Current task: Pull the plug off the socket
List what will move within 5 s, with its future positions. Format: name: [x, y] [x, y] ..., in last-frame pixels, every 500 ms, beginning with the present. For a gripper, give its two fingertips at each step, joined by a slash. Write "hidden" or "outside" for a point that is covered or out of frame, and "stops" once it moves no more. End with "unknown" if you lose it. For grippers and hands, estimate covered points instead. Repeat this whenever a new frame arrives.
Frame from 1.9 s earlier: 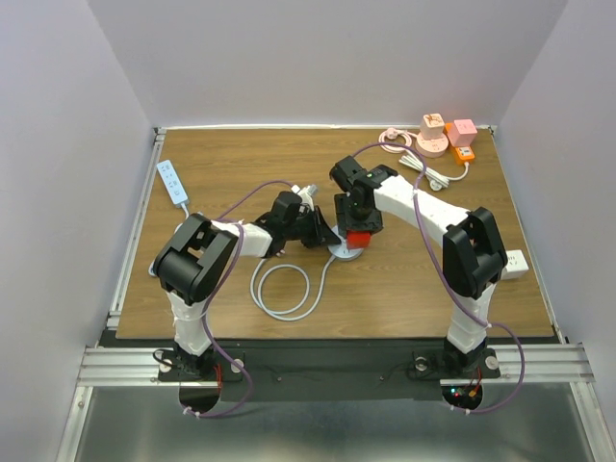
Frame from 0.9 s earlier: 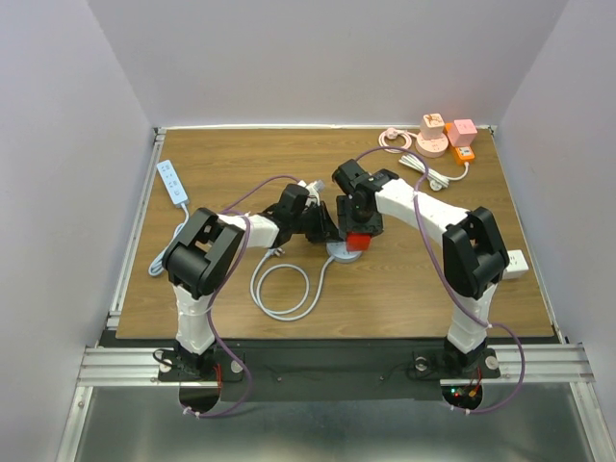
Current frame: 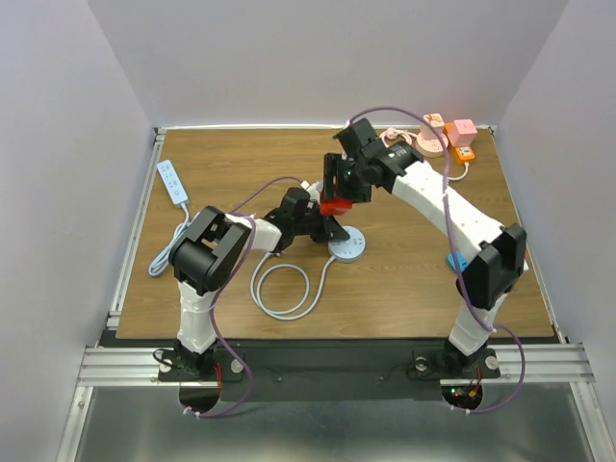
red cube plug: [336, 203] [415, 223] [448, 235] [455, 237] [428, 232] stops
round light blue socket: [346, 244] [346, 244] [346, 244] [346, 244] [346, 244] [347, 244] [354, 246] [287, 202] [220, 170] hidden [204, 167]
robot's left gripper: [346, 238]/[346, 238] [339, 241]/[339, 241] [335, 233]/[335, 233] [326, 240]/[326, 240] [318, 259]/[318, 259] [309, 262]/[325, 265] [329, 274]/[334, 276] [282, 232]/[282, 232] [211, 193]/[211, 193] [208, 195]/[219, 190] [236, 188]/[248, 184]
robot's right gripper: [324, 198]/[347, 199] [407, 215]/[430, 222] [452, 230]/[473, 239] [446, 225]/[475, 238] [391, 200]/[420, 213] [381, 219]/[408, 233] [381, 217]/[409, 231] [382, 211]/[409, 225] [379, 197]/[407, 210] [429, 151]/[451, 173] [434, 147]/[449, 169]

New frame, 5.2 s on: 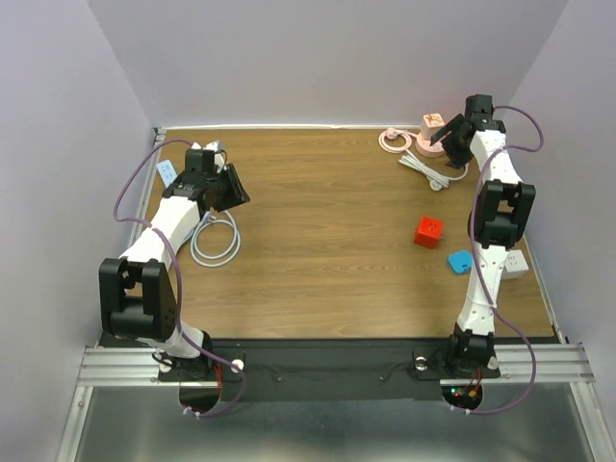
pink cube plug: hidden [461, 134] [439, 150] [387, 185] hidden [328, 222] stops
orange power strip: hidden [459, 143] hidden [373, 203] [327, 232] stops
robot's left gripper: [237, 202]/[249, 198] [238, 209]/[249, 205] [238, 212]/[249, 208] [223, 208]/[234, 204] [215, 208]/[226, 204] [243, 210]/[251, 207] [302, 221]/[302, 221] [324, 234]/[324, 234] [324, 241]/[324, 241] stops
robot's right gripper: [434, 144]/[448, 162] [420, 165]/[436, 179] [360, 190]/[364, 192] [283, 242]/[289, 242] [257, 274]/[286, 273] [297, 208]/[327, 213] [337, 194]/[368, 204] [328, 206]/[359, 217] [317, 210]/[346, 222] [316, 222]/[335, 230] [319, 223]/[339, 229]

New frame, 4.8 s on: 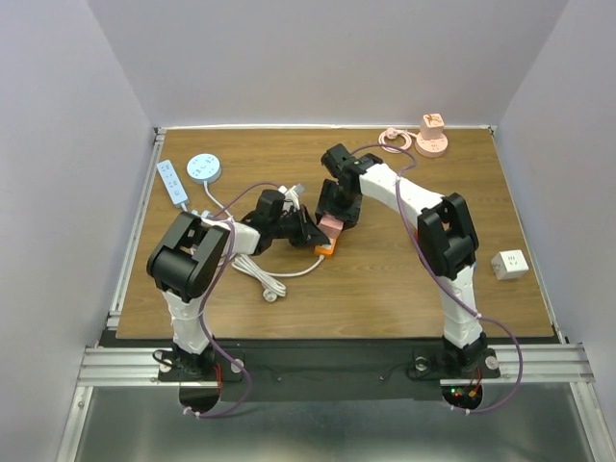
pink cube plug: [330, 225] [335, 220] [333, 209] [342, 216] [338, 218] [335, 214] [329, 211] [324, 208] stops
orange power strip: [330, 231] [333, 227] [331, 210] [339, 222] [333, 225] hidden hidden [321, 218] stops
robot's left gripper: [327, 242]/[327, 242] [331, 242]/[331, 242] [330, 252]/[330, 252] [327, 228]/[327, 228] [330, 239]/[330, 239] [333, 246]/[333, 246] [325, 247]/[325, 247] [318, 220]/[318, 220] [312, 229]/[312, 229] [310, 223]/[310, 223] [311, 217]/[311, 217]
robot's right gripper: [317, 223]/[338, 229] [320, 220]/[341, 225] [319, 205]/[340, 212] [326, 216]/[344, 224] [317, 220]/[341, 229] [318, 212]/[346, 222] [324, 204]/[352, 215] [325, 181]/[353, 192] [317, 188]/[345, 197] [310, 188]/[336, 192] [308, 199]/[328, 203]

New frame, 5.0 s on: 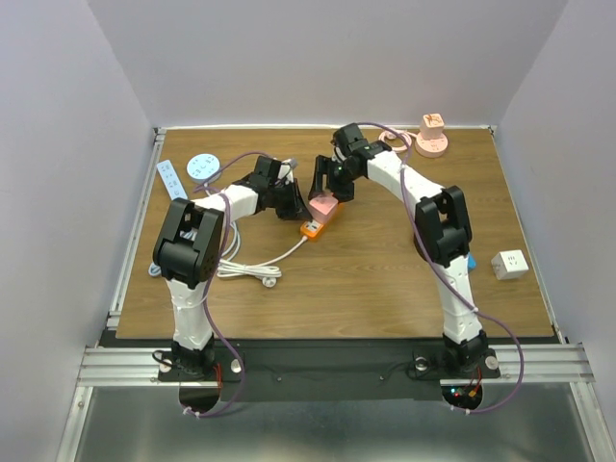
pink cube plug: [323, 207] [335, 244] [335, 244] [335, 244] [335, 244] [335, 244] [335, 244] [342, 241] [350, 235] stops
orange power strip: [321, 217] [334, 251] [334, 251] [334, 251] [334, 251] [334, 251] [334, 252] [340, 250] [348, 245] [350, 242] [352, 239]
robot's left gripper: [311, 217]/[311, 217] [317, 207]/[317, 207] [307, 215]/[307, 215] [307, 232]/[307, 232] [310, 237]/[310, 237] [313, 242]/[313, 242] [319, 259]/[319, 259] [328, 260]/[328, 260] [333, 259]/[333, 259] [335, 251]/[335, 251] [337, 246]/[337, 246]
robot's right gripper: [308, 199]/[328, 203] [317, 229]/[345, 240] [325, 219]/[353, 216] [317, 236]/[341, 221] [326, 242]/[351, 224] [325, 257]/[348, 240] [326, 255]/[343, 244] [331, 253]/[348, 243] [338, 248]/[357, 237] [339, 245]/[358, 235] [340, 241]/[360, 232]

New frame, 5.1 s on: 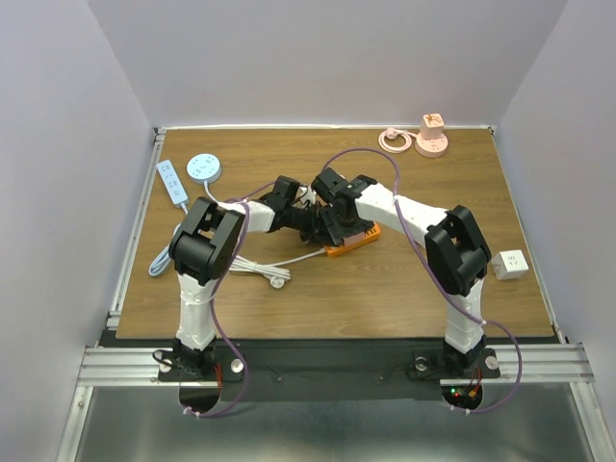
pink cube plug: [352, 230] hidden [415, 188] [454, 215] [463, 202] [464, 197] stops
orange power strip: [352, 239] [351, 234] [351, 234] [350, 234] [350, 234] [350, 234] [351, 237] [351, 238] [352, 241] [325, 217] [220, 189]
robot's left gripper: [338, 246]/[338, 246] [339, 243]/[339, 243] [336, 236]/[336, 236] [338, 216]/[338, 216] [327, 218]/[347, 221] [332, 218]/[356, 233] [340, 220]/[360, 239] [345, 226]/[364, 247] [347, 235]/[357, 246] [306, 205]/[320, 213] [213, 189]/[230, 188]
robot's right gripper: [340, 240]/[360, 231] [332, 197]/[355, 191] [433, 181]/[454, 188] [449, 215]/[469, 222] [446, 196]/[477, 210] [441, 186]/[472, 202] [439, 194]/[470, 209] [438, 194]/[470, 209] [437, 190]/[469, 206] [432, 186]/[462, 201] [415, 157]/[441, 173]

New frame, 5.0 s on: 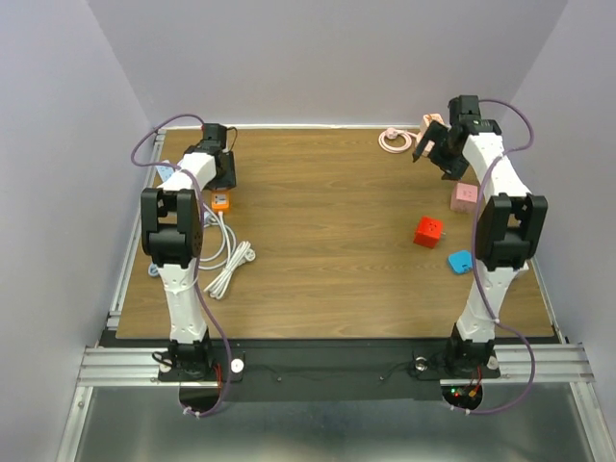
orange power strip: [220, 189] [229, 194] [233, 196] [233, 196] [233, 196] [233, 196] [233, 196] hidden hidden [233, 196] [233, 196]
round pink socket: [431, 144] hidden hidden [431, 144] [423, 149] [382, 172] [343, 215] [320, 259] stops
peach patterned cube plug: [432, 125] [432, 125] [432, 125] [432, 125] [423, 131] [378, 158] [333, 206] [308, 254] stops
robot's left gripper: [213, 189]/[230, 187] [235, 174]/[258, 172] [235, 187]/[259, 183] [236, 193]/[259, 188] [237, 198]/[259, 194] [244, 197]/[264, 193] [254, 210]/[272, 207] [273, 231]/[289, 229] [275, 226]/[288, 222] [294, 231]/[297, 231] [296, 234]/[299, 233]
robot's right gripper: [417, 159]/[443, 175] [399, 141]/[416, 154] [394, 146]/[405, 159] [402, 146]/[406, 154] [402, 149]/[402, 149] [385, 176]/[385, 176] [333, 257]/[333, 257] [328, 298]/[341, 298] [316, 255]/[340, 256] [305, 240]/[334, 234] [294, 269]/[323, 255]

